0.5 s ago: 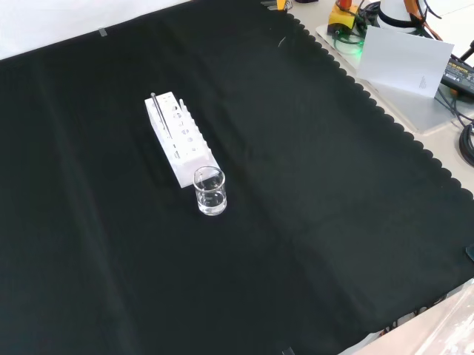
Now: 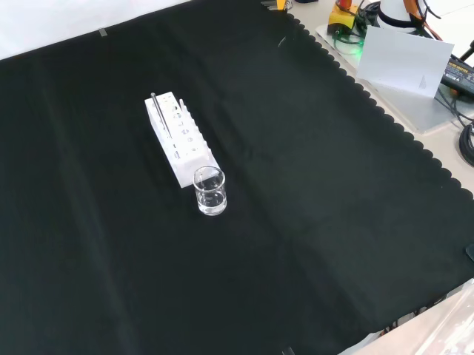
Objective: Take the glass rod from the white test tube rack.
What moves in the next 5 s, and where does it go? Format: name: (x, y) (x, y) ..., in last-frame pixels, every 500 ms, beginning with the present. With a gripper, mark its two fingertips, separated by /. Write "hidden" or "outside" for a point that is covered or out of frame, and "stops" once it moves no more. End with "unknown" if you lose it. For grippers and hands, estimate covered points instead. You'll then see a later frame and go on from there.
white robot gripper: outside outside outside outside outside outside outside outside outside (123, 20)/(175, 32) (120, 45)/(171, 54)

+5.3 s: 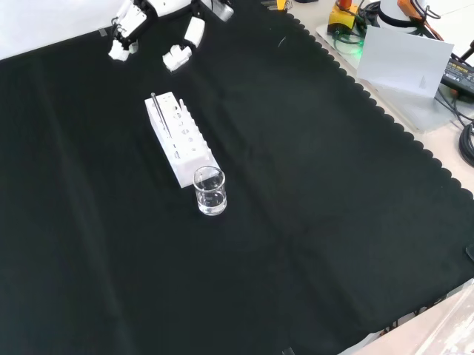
glass rod: (165, 124) (165, 124) (165, 124) (165, 124) (165, 124) (165, 124) (166, 124) (167, 120) (167, 105) (175, 87) (181, 73)
white robot gripper: (118, 57)/(168, 65) (117, 75)/(165, 81) (121, 84)/(164, 87) (133, 101)/(171, 103) (141, 106)/(171, 109) (146, 107)/(168, 108) (150, 105)/(165, 106) (153, 100)/(163, 102) (157, 81)/(167, 83) (170, 58)/(180, 60) (181, 39)/(191, 42)

